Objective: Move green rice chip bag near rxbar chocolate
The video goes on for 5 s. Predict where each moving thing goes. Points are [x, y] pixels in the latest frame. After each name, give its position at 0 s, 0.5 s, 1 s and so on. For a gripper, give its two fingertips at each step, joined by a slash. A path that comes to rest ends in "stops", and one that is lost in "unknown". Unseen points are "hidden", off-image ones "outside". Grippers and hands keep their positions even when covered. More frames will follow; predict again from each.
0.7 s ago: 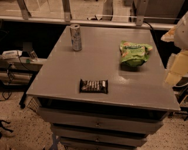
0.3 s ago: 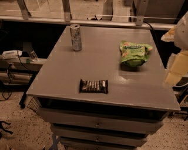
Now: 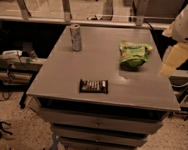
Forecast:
green rice chip bag: [135, 54] [135, 54] [135, 54] [135, 54] [135, 54] [135, 54] [135, 53] [134, 53] [131, 53] [127, 49] [127, 48]
robot gripper: [161, 76]/[163, 34] [146, 65]/[162, 35] [140, 60]/[161, 35] [137, 58]/[161, 37] [129, 53]/[160, 40] [123, 53]/[155, 47] [121, 55]/[152, 52] [122, 57]/[148, 54] [123, 58]/[139, 54] [121, 55]/[136, 51] [121, 54]/[135, 50]

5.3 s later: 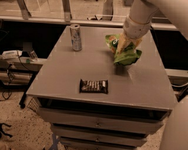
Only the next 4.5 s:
green rice chip bag: [124, 49] [118, 52] [113, 55] [106, 62] [102, 65] [99, 65] [97, 65] [96, 65] stops
robot gripper: [118, 55]/[133, 51] [112, 57]/[128, 53] [107, 60]/[123, 56] [100, 66]/[116, 62] [96, 68]/[111, 64] [93, 69]/[109, 64] [91, 69]/[106, 64] [88, 66]/[110, 63] [83, 60]/[120, 60] [88, 50]/[131, 54]

